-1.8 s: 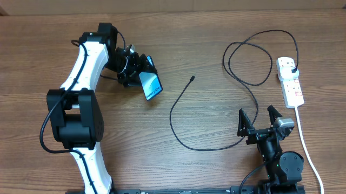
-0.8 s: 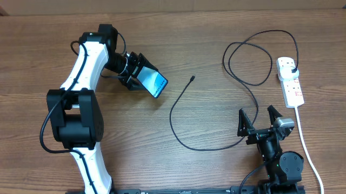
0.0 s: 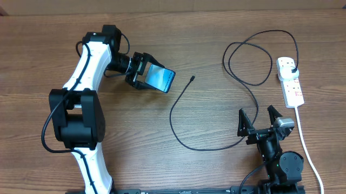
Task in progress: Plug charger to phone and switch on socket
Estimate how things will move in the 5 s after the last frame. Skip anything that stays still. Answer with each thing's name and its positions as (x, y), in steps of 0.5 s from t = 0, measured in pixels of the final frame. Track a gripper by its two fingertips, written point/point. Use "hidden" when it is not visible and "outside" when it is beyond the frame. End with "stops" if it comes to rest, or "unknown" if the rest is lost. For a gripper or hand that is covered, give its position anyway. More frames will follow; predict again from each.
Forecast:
blue-screen smartphone: (158, 78) (161, 76) (162, 75) (162, 75) (162, 75) (162, 75) (162, 75) (163, 75) (159, 78) (159, 84) (160, 90)
robot's left gripper: (156, 86)/(163, 68) (159, 84)/(165, 65) (159, 84)/(165, 65) (159, 84)/(165, 65) (160, 84)/(165, 65) (160, 84)/(165, 65) (160, 84)/(165, 64) (160, 83)/(165, 64) (156, 86)/(162, 68) (151, 93)/(160, 77) (155, 97)/(165, 82)

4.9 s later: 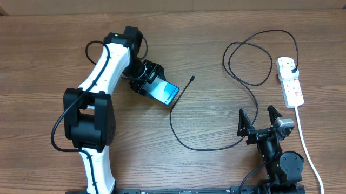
blue-screen smartphone: (159, 89) (166, 93) (177, 94) (185, 93) stops
robot's left gripper: (154, 96)/(164, 81) (159, 99)/(170, 85) (164, 102)/(176, 89) (169, 101)/(179, 90) (165, 96)/(180, 82) (173, 84)/(193, 72) (172, 76)/(196, 67) (175, 88)/(198, 81) (173, 93)/(196, 87) (174, 96)/(195, 90) (176, 95)/(195, 89)

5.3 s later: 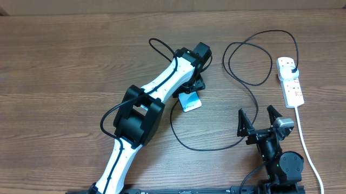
blue-screen smartphone: (187, 92) (191, 87) (187, 79) (180, 77) (185, 82) (186, 80) (180, 72) (174, 63) stops
robot's left gripper: (177, 94)/(195, 89) (181, 90)/(199, 86) (179, 76)/(197, 72) (168, 77)/(187, 74) (178, 86)/(196, 80) (186, 89)/(203, 79) (183, 81)/(195, 64) (170, 71)/(179, 52) stops
robot's right gripper: (241, 110)/(268, 107) (241, 110)/(268, 107) (241, 110)/(268, 107) (241, 110)/(268, 107) (241, 110)/(268, 107) (241, 110)/(268, 107) (241, 110)/(268, 107) (241, 110)/(268, 107) (241, 110)/(267, 107) (236, 114)/(258, 110) (239, 105)/(262, 103)

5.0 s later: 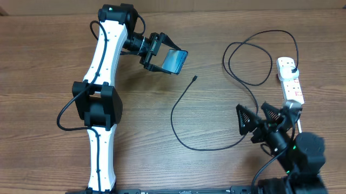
blue-screen smartphone: (174, 61) (173, 63) (172, 69) (173, 74) (175, 76) (177, 76) (178, 75) (182, 73) (196, 57) (203, 44) (199, 43)
robot's left gripper: (172, 70)/(180, 50) (172, 70)/(180, 50) (167, 79)/(178, 63) (167, 82)/(177, 66) (169, 83)/(180, 68) (174, 84)/(184, 68) (174, 83)/(185, 67) (174, 84)/(188, 63) (185, 58)/(200, 37) (194, 48)/(204, 29) (193, 45)/(200, 30)
robot's right gripper: (239, 106)/(262, 104) (232, 85)/(254, 87) (219, 81)/(235, 88) (193, 75)/(206, 85) (181, 76)/(189, 83) (180, 76)/(183, 79) (182, 77)/(182, 77) (185, 73)/(185, 73) (205, 60)/(205, 60) (212, 44)/(212, 44) (199, 48)/(199, 48)

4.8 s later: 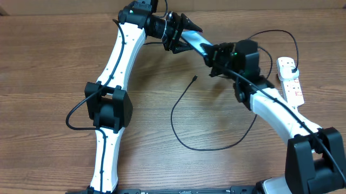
blue-screen smartphone: (199, 44) (198, 41) (195, 44) (194, 42) (185, 40) (164, 31) (154, 33) (144, 34) (141, 34) stops
robot's left gripper: (194, 46)/(201, 30) (193, 44)/(198, 32) (193, 41)/(196, 35) (194, 38)/(194, 38) (183, 34)/(183, 33) (161, 22)/(161, 22) (155, 25)/(155, 25) (144, 29)/(144, 29) (141, 30)/(141, 30) stops
robot's right gripper: (202, 47)/(202, 47) (200, 44)/(200, 44) (195, 45)/(195, 45) (196, 43)/(195, 46) (201, 49)/(201, 61) (207, 70)/(211, 77) (208, 65)/(216, 72) (197, 73)/(206, 79) (191, 69)/(211, 82) stops

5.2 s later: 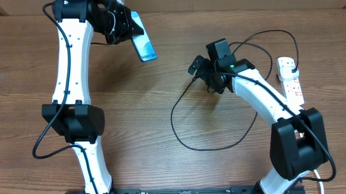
robot's right gripper: (191, 69)/(211, 82) (188, 60)/(207, 73) (186, 62)/(205, 75) (188, 67)/(207, 79) (193, 66)/(207, 78) (190, 76)/(197, 82) (190, 79)/(196, 85) (188, 78)/(194, 84) (190, 81)/(191, 82) (184, 84)/(184, 84) (184, 78)/(184, 78)

